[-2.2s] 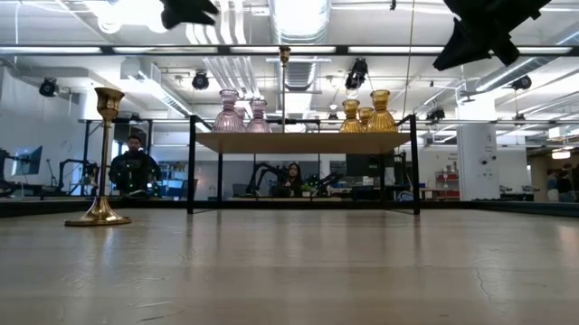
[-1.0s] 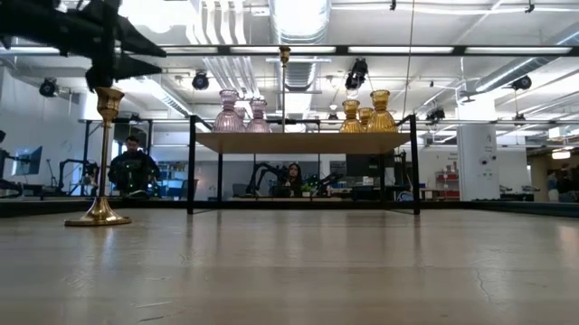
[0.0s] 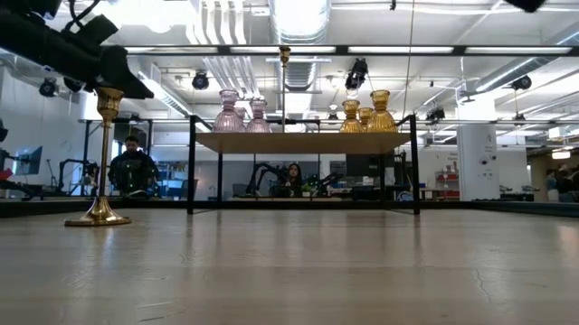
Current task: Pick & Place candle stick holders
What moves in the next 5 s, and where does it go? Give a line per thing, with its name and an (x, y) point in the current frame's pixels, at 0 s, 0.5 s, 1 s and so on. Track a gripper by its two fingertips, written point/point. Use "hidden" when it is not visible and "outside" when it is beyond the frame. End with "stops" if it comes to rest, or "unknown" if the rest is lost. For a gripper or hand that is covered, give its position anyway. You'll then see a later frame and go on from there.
robot's right gripper: outside (515, 56)/(515, 56) outside outside outside outside outside outside outside outside/(577, 61) outside

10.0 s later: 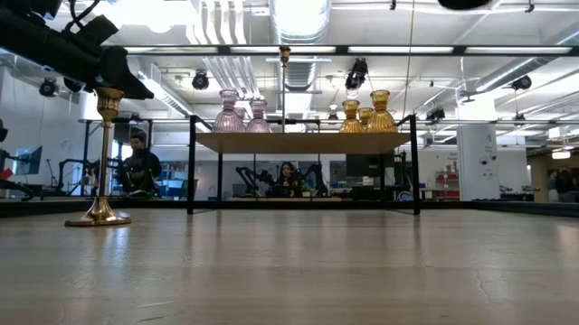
tall brass candlestick holder: (464, 2) hidden (340, 4) (333, 16) (320, 36) (321, 69) (321, 76) (321, 84) (321, 92) stops
robot's right gripper: outside outside outside outside (318, 10)/(318, 10) (317, 47)/(317, 47) (317, 66)/(317, 66) (315, 76)/(315, 77) (315, 78)/(316, 78) (316, 84)/(317, 85) (315, 83)/(318, 86)

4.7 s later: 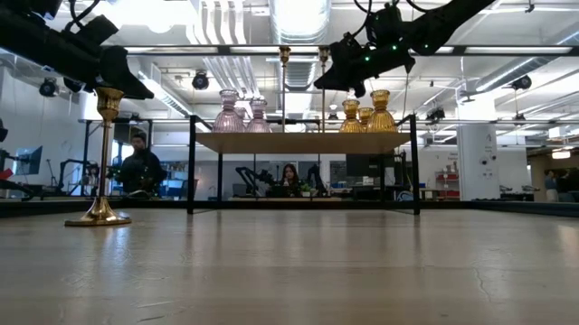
robot's right gripper: (316, 84)/(317, 86) (315, 82)/(319, 87) (328, 72)/(333, 77) (369, 0)/(369, 9) outside outside outside outside outside (408, 29)/(408, 29) (428, 74)/(428, 74)

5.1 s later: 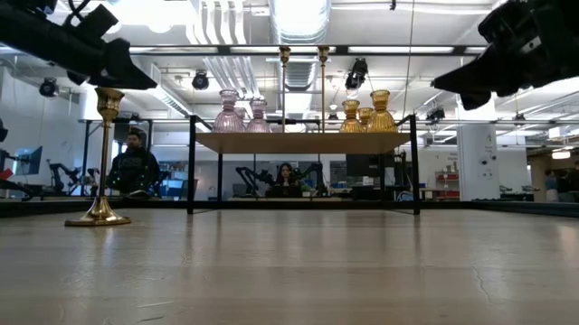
short brass candlestick holder: (102, 158) (102, 158) (102, 158) (102, 158) (102, 158) (102, 158) (102, 158) (102, 158) (103, 158) (105, 158) (118, 146)
robot's left gripper: (150, 92)/(158, 92) (152, 85)/(162, 81) (148, 52)/(157, 44) (123, 78)/(123, 72) (78, 120)/(70, 116) (59, 139)/(46, 135) (87, 128)/(82, 124) (83, 149)/(77, 145) (95, 157)/(90, 155) (113, 145)/(111, 142) (126, 135)/(126, 134)
robot's right gripper: (432, 82)/(432, 82) (438, 100)/(438, 100) stops

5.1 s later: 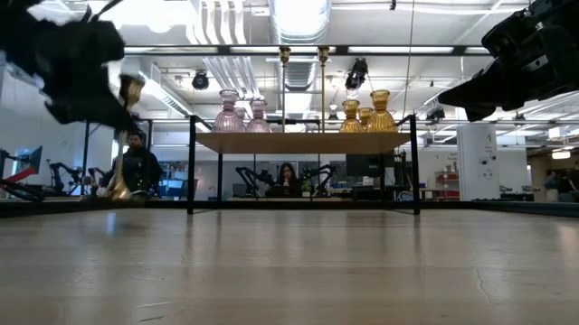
short brass candlestick holder: (122, 141) (230, 72) (305, 60) (310, 75) (299, 90) (301, 93) stops
robot's left gripper: (133, 125)/(133, 124) (236, 57)/(236, 56) (304, 49)/(305, 49) (311, 65)/(312, 65) (299, 86)/(300, 86) (301, 89)/(302, 89) (304, 93)/(306, 93) (305, 94)/(306, 94) (304, 94)/(306, 94) (298, 103)/(308, 101) (297, 105)/(314, 101)

